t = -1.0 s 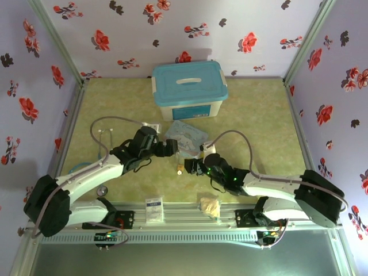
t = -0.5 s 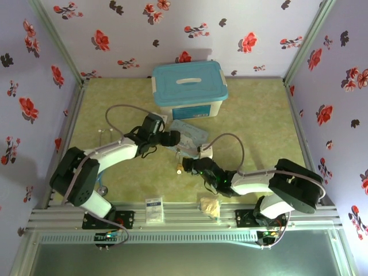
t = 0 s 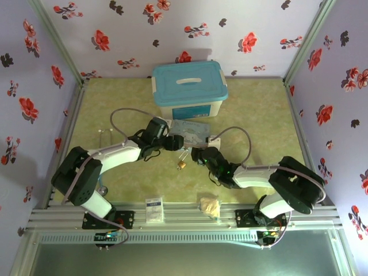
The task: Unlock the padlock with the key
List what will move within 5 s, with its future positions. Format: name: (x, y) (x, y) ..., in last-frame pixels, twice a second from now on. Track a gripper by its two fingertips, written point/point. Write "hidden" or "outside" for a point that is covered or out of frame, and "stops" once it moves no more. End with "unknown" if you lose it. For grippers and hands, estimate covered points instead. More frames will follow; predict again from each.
brass padlock with key: (182, 162) (183, 160) (184, 160) (184, 160) (183, 160) (183, 160) (185, 160) (186, 160) (187, 159) (188, 158) (188, 156)
robot's left gripper: (169, 139)/(182, 141) (163, 132)/(178, 134) (158, 149)/(172, 148) (158, 148)/(172, 148) (157, 150)/(171, 149) (157, 150)/(171, 150) (156, 149)/(171, 148) (163, 138)/(178, 138) (164, 135)/(179, 134) stops
robot's right gripper: (196, 147)/(207, 148) (202, 147)/(215, 148) (184, 157)/(196, 156) (181, 161)/(191, 160) (178, 161)/(191, 160) (180, 160)/(190, 159) (183, 160)/(189, 160) (184, 164)/(188, 164) (186, 164)/(188, 164) (188, 161)/(189, 162) (185, 155)/(186, 156)

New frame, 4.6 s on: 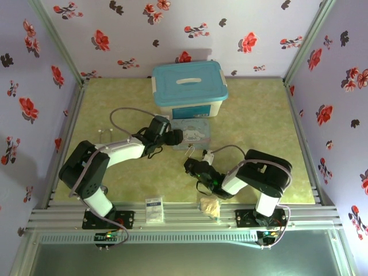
brass padlock with key: (189, 158) (187, 156) (188, 154) (196, 151) (204, 148) (210, 149) (215, 152) (218, 155) (222, 156) (226, 157) (226, 157)
robot's left gripper: (166, 135)/(180, 134) (167, 135)/(180, 134) (170, 134)/(179, 134) (171, 133)/(178, 133) (170, 132)/(177, 132) (168, 132)/(177, 132) (165, 133)/(178, 133) (166, 132)/(181, 132) (172, 125)/(186, 125) (155, 116)/(172, 116) (94, 125)/(116, 119)
robot's right gripper: (187, 160)/(189, 161) (185, 154)/(186, 155) (187, 149)/(187, 150) (196, 145)/(197, 146) (204, 146)/(205, 147) (204, 149)/(205, 150) (210, 155)/(212, 156) (217, 159)/(222, 161) (228, 159)/(236, 162) (230, 150)/(247, 155) (257, 125)/(277, 133)

